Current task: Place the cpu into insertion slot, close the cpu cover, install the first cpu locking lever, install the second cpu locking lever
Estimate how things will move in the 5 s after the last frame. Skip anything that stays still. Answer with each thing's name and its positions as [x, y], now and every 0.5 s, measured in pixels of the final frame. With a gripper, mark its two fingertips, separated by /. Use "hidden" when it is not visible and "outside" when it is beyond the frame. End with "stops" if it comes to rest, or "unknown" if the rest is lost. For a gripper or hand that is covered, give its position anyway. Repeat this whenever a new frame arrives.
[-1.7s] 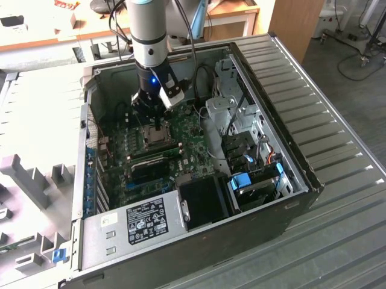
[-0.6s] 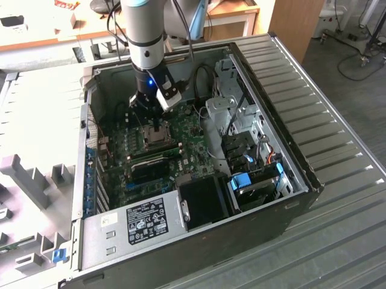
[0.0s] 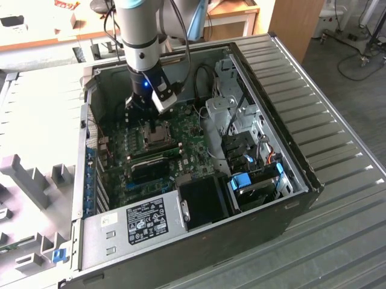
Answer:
black robot gripper: [152, 132]/[154, 132] [150, 133]/[153, 133] [149, 134]/[152, 133] [148, 134]/[151, 134] [146, 136]/[149, 136] stops

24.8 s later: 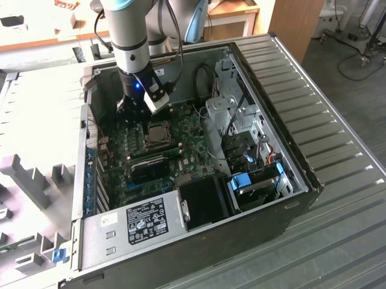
black robot gripper: [145, 134]/[147, 134] [145, 133]/[147, 133] [144, 133]/[147, 132] [144, 132]/[147, 131] [145, 131]/[147, 131] [146, 131]/[149, 130] [148, 130]/[151, 129] [150, 129]/[153, 129] stops

